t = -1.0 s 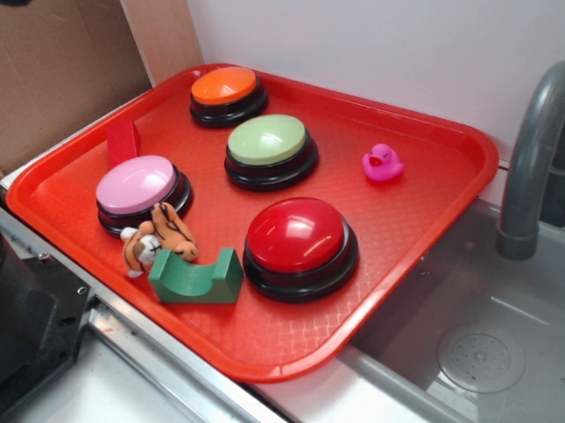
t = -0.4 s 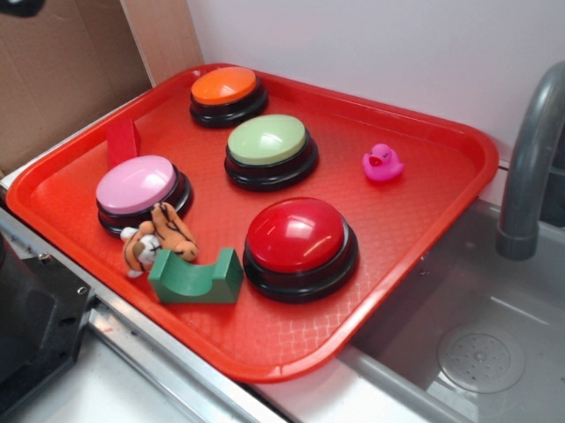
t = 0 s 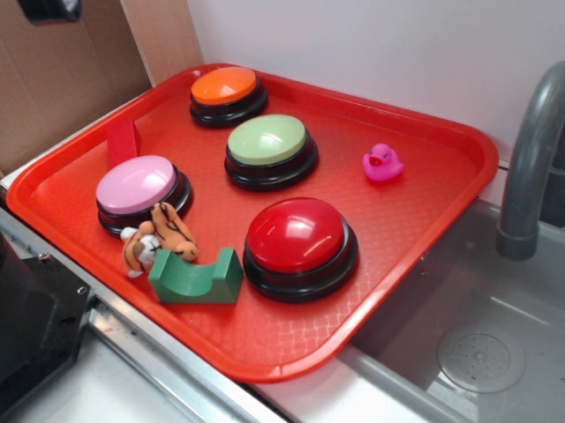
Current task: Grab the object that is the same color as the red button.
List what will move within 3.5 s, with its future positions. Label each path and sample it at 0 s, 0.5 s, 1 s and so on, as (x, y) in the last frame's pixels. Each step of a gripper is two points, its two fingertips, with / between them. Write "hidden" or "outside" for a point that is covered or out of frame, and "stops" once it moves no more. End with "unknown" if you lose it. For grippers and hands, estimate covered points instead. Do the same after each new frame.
red triangular block: (123, 146) (123, 146) (123, 146) (121, 146) (120, 146) (114, 148) (121, 148) (73, 79)
robot's right gripper: outside/(60, 29) (24, 79)/(98, 68) (61, 121)/(125, 116) (87, 148)/(144, 146) (99, 156)/(153, 151) (88, 154)/(132, 153) (115, 149)/(147, 154) (76, 97)/(104, 105)

